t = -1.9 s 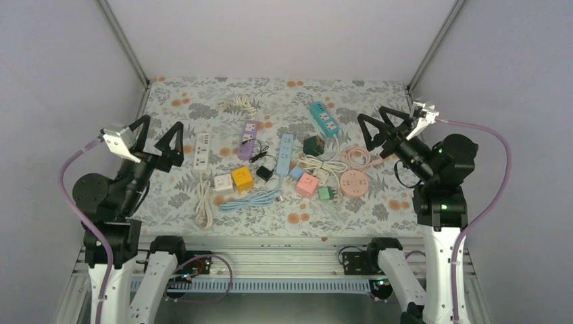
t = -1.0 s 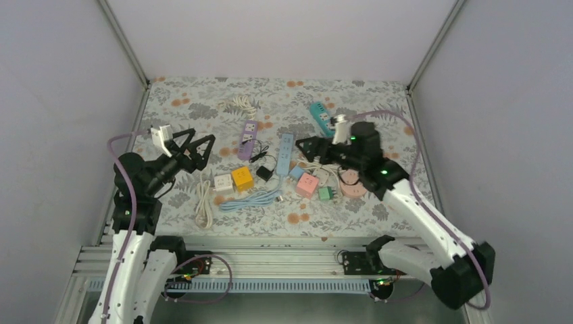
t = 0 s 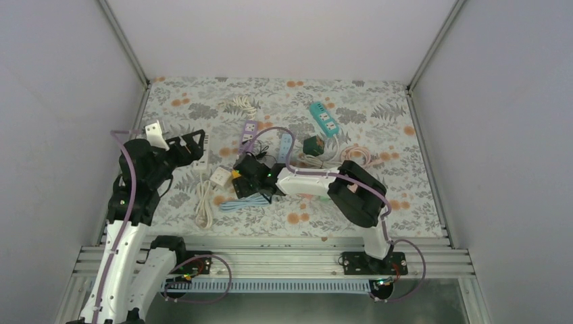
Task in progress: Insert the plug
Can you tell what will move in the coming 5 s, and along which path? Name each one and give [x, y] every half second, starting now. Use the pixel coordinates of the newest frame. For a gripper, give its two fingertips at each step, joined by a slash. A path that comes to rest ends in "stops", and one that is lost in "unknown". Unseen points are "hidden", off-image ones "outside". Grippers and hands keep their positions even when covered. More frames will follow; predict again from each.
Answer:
yellow cube adapter: [242, 178] [244, 174] [247, 165] [249, 151] [245, 147] [245, 146] [244, 136] [241, 133] [241, 134] [251, 129] [272, 119]
robot's left gripper: [179, 138]/[203, 131] [180, 140]/[204, 134] [202, 146]/[221, 143] [225, 148]/[233, 148] [235, 149]/[237, 147] [238, 149]/[239, 144] [238, 143]/[235, 131] [237, 143]/[229, 128] [239, 144]/[230, 128] [241, 149]/[225, 126] [222, 160]/[227, 141]
robot's right gripper: [236, 186]/[256, 178] [235, 179]/[250, 172] [245, 155]/[256, 150] [249, 148]/[250, 149] [242, 144]/[243, 147] [242, 144]/[243, 148] [266, 131]/[278, 118] [247, 146]/[267, 119] [232, 153]/[250, 128] [236, 144]/[249, 128] [270, 121]/[283, 105]

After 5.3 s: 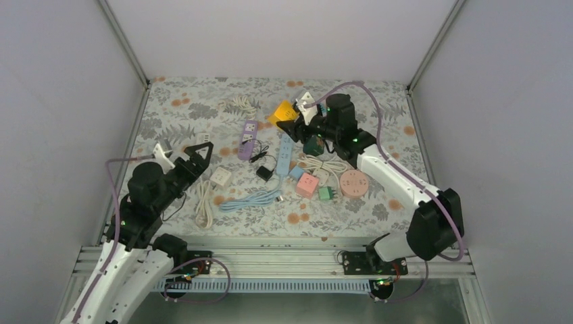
yellow cube adapter: [284, 115] [277, 111] [269, 109] [254, 111] [249, 120] [250, 121] [251, 120] [252, 121] [253, 123] [253, 127] [253, 129]
robot's left gripper: [199, 159]/[212, 144] [202, 157]/[221, 145] [209, 157]/[230, 145] [207, 159]/[228, 146] [210, 163]/[231, 151] [211, 166]/[232, 153] stops
robot's right gripper: [277, 123]/[288, 109] [278, 126]/[290, 117] [262, 115]/[272, 105] [251, 118]/[258, 107] [247, 129]/[252, 117] [248, 127]/[254, 115] [249, 127]/[255, 115] [249, 127]/[254, 115] [250, 130]/[254, 118] [254, 137]/[259, 125] [252, 139]/[257, 127]

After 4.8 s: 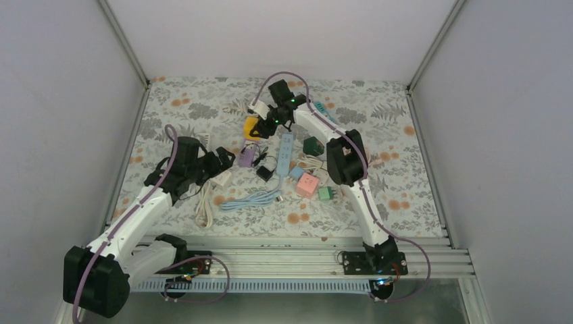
robot's left gripper: [213, 169]/[234, 156] [213, 169]/[234, 155] [212, 168]/[233, 155] [212, 169]/[232, 155] [208, 165]/[230, 153] [218, 148]/[237, 139] [233, 132]/[243, 127] [232, 138]/[243, 132] [226, 139]/[241, 133] [209, 156]/[230, 147] [219, 157]/[241, 151]
robot's right gripper: [252, 138]/[257, 127] [250, 139]/[256, 127] [250, 139]/[257, 127] [246, 138]/[259, 121] [243, 117]/[260, 101] [247, 123]/[261, 122] [252, 127]/[260, 128] [255, 129]/[260, 130] [247, 114]/[261, 114] [278, 131]/[302, 132] [287, 166]/[314, 167]

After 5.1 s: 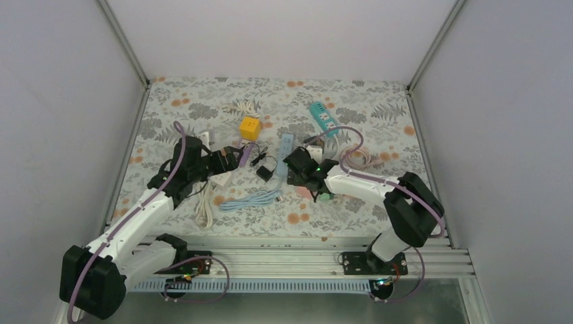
pink cube adapter: [307, 185] [305, 185] [296, 169] [286, 159] [284, 156] [284, 158] [272, 154] [264, 148] [263, 150] [261, 155] [256, 157]
robot's left gripper: [220, 158]/[242, 152] [221, 158]/[242, 153] [232, 158]/[253, 157] [277, 170]/[299, 174] [274, 160]/[294, 160] [278, 160]/[293, 159] [258, 154]/[271, 149] [255, 152]/[261, 141] [258, 160]/[261, 145] [258, 161]/[260, 146] [251, 158]/[262, 141]
robot's right gripper: [294, 172]/[321, 175] [299, 177]/[317, 181] [293, 160]/[310, 165] [277, 145]/[291, 151] [279, 144]/[290, 153] [281, 145]/[293, 156] [286, 134]/[307, 132] [266, 170]/[284, 142] [265, 166]/[280, 140] [262, 162]/[272, 143] [259, 164]/[267, 145]

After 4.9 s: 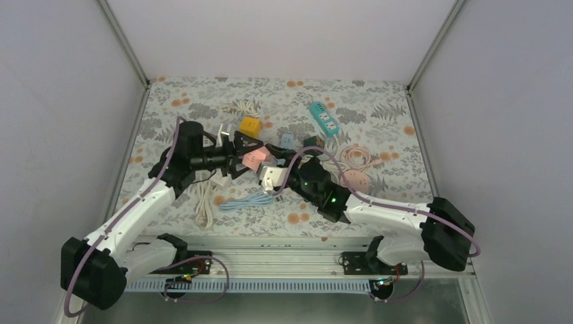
pink cube adapter: [256, 158] [259, 151] [262, 154] [264, 154] [262, 149] [257, 137] hidden hidden [286, 135] stops
robot's left gripper: [254, 163]/[262, 143] [240, 142]/[258, 141] [248, 148]/[266, 151] [252, 151]/[270, 154] [250, 149]/[268, 152] [247, 137]/[266, 139] [268, 136]/[286, 137] [281, 132]/[297, 135] stops
robot's right gripper: [259, 165]/[266, 147] [260, 161]/[268, 141] [257, 164]/[266, 145] [258, 164]/[267, 146] [257, 162]/[267, 144] [276, 163]/[295, 145] [319, 141]/[343, 145] [320, 149]/[344, 153] stops

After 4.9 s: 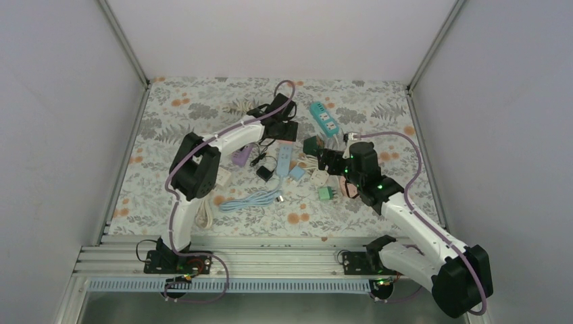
robot's left gripper: [279, 132]/[296, 134] [281, 132]/[297, 134] [282, 133]/[298, 136] [281, 137]/[298, 138] [281, 138]/[298, 139] [281, 141]/[298, 143] [280, 142]/[296, 144] [281, 133]/[298, 134] [275, 131]/[298, 132] [266, 110]/[295, 109] [223, 134]/[253, 132]
robot's right gripper: [318, 150]/[341, 154] [318, 150]/[341, 154] [319, 151]/[342, 155] [318, 152]/[341, 156] [319, 152]/[342, 157] [322, 153]/[345, 158] [322, 154]/[345, 159] [321, 154]/[345, 159] [321, 152]/[345, 157] [319, 148]/[343, 153] [309, 138]/[334, 143]

